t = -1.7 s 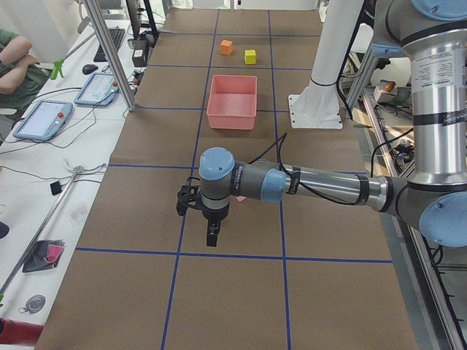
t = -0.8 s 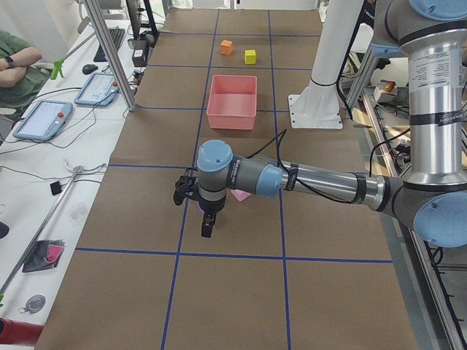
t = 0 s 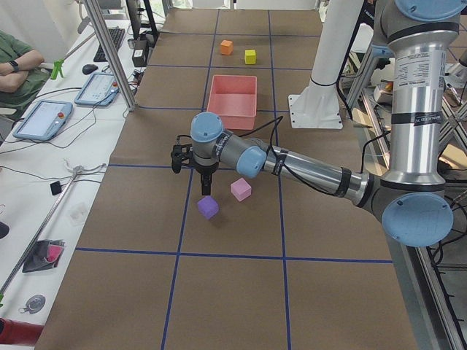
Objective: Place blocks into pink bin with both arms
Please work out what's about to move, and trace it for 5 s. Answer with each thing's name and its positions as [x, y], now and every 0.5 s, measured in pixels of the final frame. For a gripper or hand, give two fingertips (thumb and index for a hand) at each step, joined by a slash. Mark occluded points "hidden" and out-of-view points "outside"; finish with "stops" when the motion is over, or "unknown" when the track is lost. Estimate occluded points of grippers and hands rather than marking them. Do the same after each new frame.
pink block: [241, 190] [241, 190] [241, 190] [241, 190] [241, 190] [241, 190] [236, 170] [229, 140] [222, 111] [226, 95] [231, 82]
robot's left gripper: [206, 193]/[207, 170] [219, 179]/[214, 161] [232, 183]/[223, 168] [241, 191]/[232, 176] [245, 193]/[235, 178] [244, 195]/[235, 181] [242, 195]/[235, 185] [239, 174]/[233, 165] [225, 118]/[219, 110] [230, 87]/[224, 80] [235, 87]/[228, 80]
robot's right gripper: [235, 4]/outside [235, 4]/outside [235, 4]/outside [235, 4]/outside [235, 4]/outside [235, 4]/outside [235, 4]/outside [232, 3]/outside [229, 8]/[228, 4] [233, 25]/[233, 21] [238, 42]/[238, 37]

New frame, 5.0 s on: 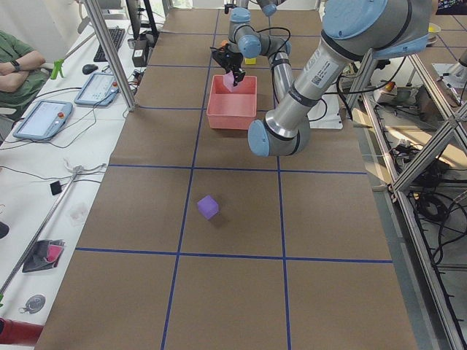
pink block: [231, 81] [233, 88] [235, 95] [237, 102] stops
yellow block: [250, 57] [250, 57] [250, 57] [250, 57] hidden hidden hidden hidden hidden [228, 74] [225, 88]
robot's left gripper: [235, 86]/[228, 80] [238, 89]/[232, 82] [239, 91]/[232, 84] [241, 92]/[231, 81] [240, 91]/[230, 81] [235, 100]/[228, 88] [221, 126]/[219, 114] [209, 155]/[210, 141] [206, 184]/[205, 168] [206, 207]/[201, 190] [202, 213]/[194, 197]
robot's right gripper: [238, 41]/[238, 36] [245, 52]/[243, 46] [248, 57]/[247, 51] [251, 60]/[249, 53] [248, 57]/[247, 53] [242, 48]/[241, 45] [231, 46]/[231, 42] [233, 57]/[232, 52] [230, 70]/[228, 64] [228, 78]/[226, 72] [228, 78]/[224, 68]

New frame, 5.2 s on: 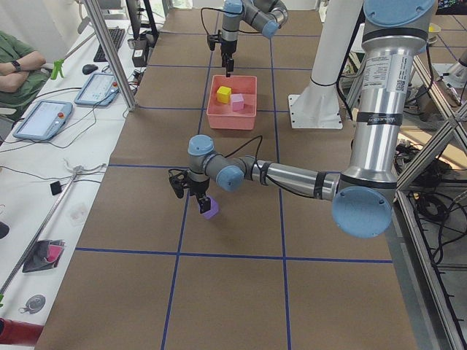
purple block: [208, 207] [208, 207] [208, 207] [208, 207] [202, 196] [193, 181] [188, 162] [182, 142] [182, 132] [184, 124] [185, 117]
hand, with wristwatch on the right: [0, 67]/[0, 72] [0, 66]/[0, 72] [0, 59]/[0, 67] [2, 33]/[0, 28] [3, 27]/[0, 18] [3, 26]/[0, 17] [5, 25]/[0, 16] stops
robot's left gripper: [202, 212]/[193, 196] [205, 211]/[196, 196] [209, 213]/[199, 198] [213, 211]/[203, 197] [210, 207]/[204, 197] [200, 188]/[194, 178] [191, 161]/[186, 152] [187, 143]/[181, 135] [188, 131]/[181, 123] [191, 121]/[184, 114] [192, 121]/[184, 113]
robot's right gripper: [227, 78]/[223, 68] [224, 74]/[220, 64] [217, 65]/[213, 56] [210, 56]/[206, 47] [207, 48]/[203, 39] [207, 39]/[203, 31] [213, 34]/[213, 26] [213, 39]/[217, 32] [215, 45]/[220, 39] [221, 48]/[225, 41] [224, 46]/[227, 40]

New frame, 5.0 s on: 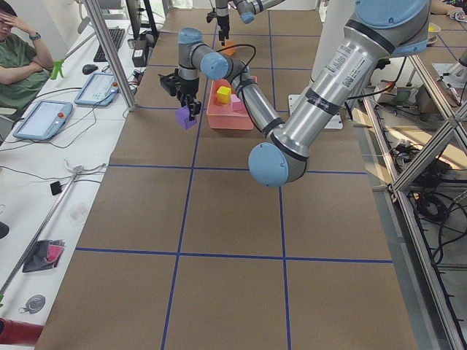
purple block: [185, 117] [186, 118] [187, 119] [192, 114] [200, 104] [209, 93] [215, 88] [218, 94] [220, 101] stops
robot's left gripper: [191, 121]/[184, 113] [193, 121]/[186, 113] [193, 121]/[186, 114] [196, 118]/[189, 111] [205, 105]/[198, 99] [214, 90]/[206, 84] [224, 88]/[215, 81] [227, 87]/[215, 78] [227, 80]/[215, 70] [222, 98]/[214, 87] [213, 131]/[212, 119]

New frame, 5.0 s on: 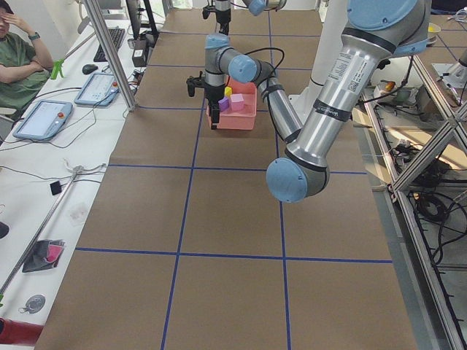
orange block: hidden [239, 67] hidden hidden hidden hidden hidden [228, 109] stops
robot's left gripper: [214, 129]/[212, 117] [210, 144]/[209, 131] [208, 153]/[207, 140] [206, 158]/[206, 144] [206, 160]/[205, 146] [196, 168]/[196, 155] [185, 188]/[192, 173] [197, 214]/[206, 195] [206, 232]/[213, 210] [215, 272]/[222, 246] [210, 287]/[215, 259]
robot's right gripper: [224, 49]/[226, 44] [240, 71]/[238, 66] [242, 88]/[239, 83] [242, 95]/[240, 88] [236, 90]/[234, 81] [220, 54]/[215, 44] [213, 23]/[207, 14] [217, 10]/[212, 3] [223, 10]/[219, 4] [223, 11]/[222, 4] [226, 12]/[225, 5]

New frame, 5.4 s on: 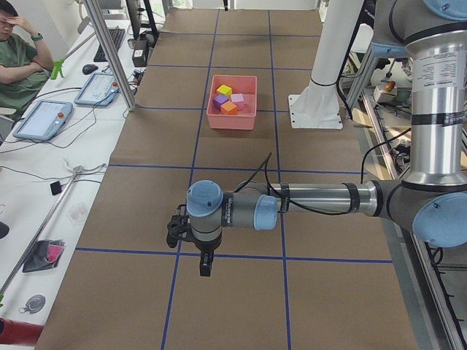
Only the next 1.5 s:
robot's left gripper: [207, 271]/[211, 244] [208, 265]/[212, 238] [209, 259]/[213, 233] [211, 259]/[214, 233]

